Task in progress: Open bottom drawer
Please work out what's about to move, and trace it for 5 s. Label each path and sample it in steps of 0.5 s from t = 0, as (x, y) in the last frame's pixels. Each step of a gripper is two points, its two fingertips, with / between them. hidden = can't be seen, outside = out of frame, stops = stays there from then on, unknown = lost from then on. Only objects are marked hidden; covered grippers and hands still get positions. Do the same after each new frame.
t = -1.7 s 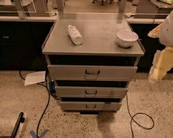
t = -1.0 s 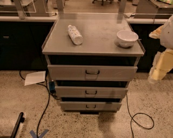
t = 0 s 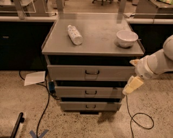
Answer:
robot gripper with yellow fingers: (130, 62)/(124, 93) (127, 68)/(123, 87) (125, 73)/(123, 83) (123, 77)/(123, 81) (117, 85)/(118, 87) (110, 95)/(110, 97) (105, 101)/(105, 103) (102, 105)/(102, 107) (102, 105)/(102, 107) (102, 107)/(102, 109) (102, 109)/(101, 111)

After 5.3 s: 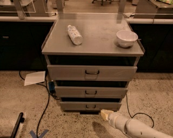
robot gripper with yellow fingers: (102, 110)/(101, 112) (102, 110)/(102, 112) (103, 107)/(102, 109) (104, 107)/(103, 108) (109, 104)/(108, 106) (109, 103)/(108, 105) (110, 103)/(109, 104) (111, 101)/(110, 102) (110, 101)/(109, 102) (111, 100)/(110, 102) (112, 100)/(111, 102)

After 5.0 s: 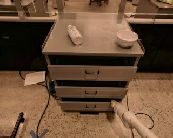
grey drawer with black handle: (91, 106) (91, 106) (91, 106) (91, 106) (91, 106) (90, 106) (90, 108) (90, 111) stops
robot gripper with yellow fingers: (112, 100)/(111, 102) (112, 100)/(111, 102) (112, 100)/(111, 101) (111, 99)/(110, 101) (112, 99)/(110, 101) (112, 100)/(111, 102) (114, 102)/(113, 104) (115, 105)/(114, 106) (115, 106)/(114, 107) stops

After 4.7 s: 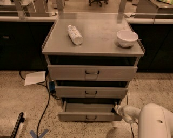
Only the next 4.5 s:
grey drawer with black handle: (91, 112) (90, 112) (90, 113) (91, 113) (91, 115) (91, 117) stops
robot gripper with yellow fingers: (115, 106)/(114, 108) (116, 107)/(115, 109) (116, 108)/(115, 110) (117, 109)/(116, 111) (117, 112)/(117, 114) (118, 114)/(117, 116) (119, 114)/(117, 115) (118, 113)/(117, 114) (117, 112)/(116, 113) (116, 111)/(114, 113)

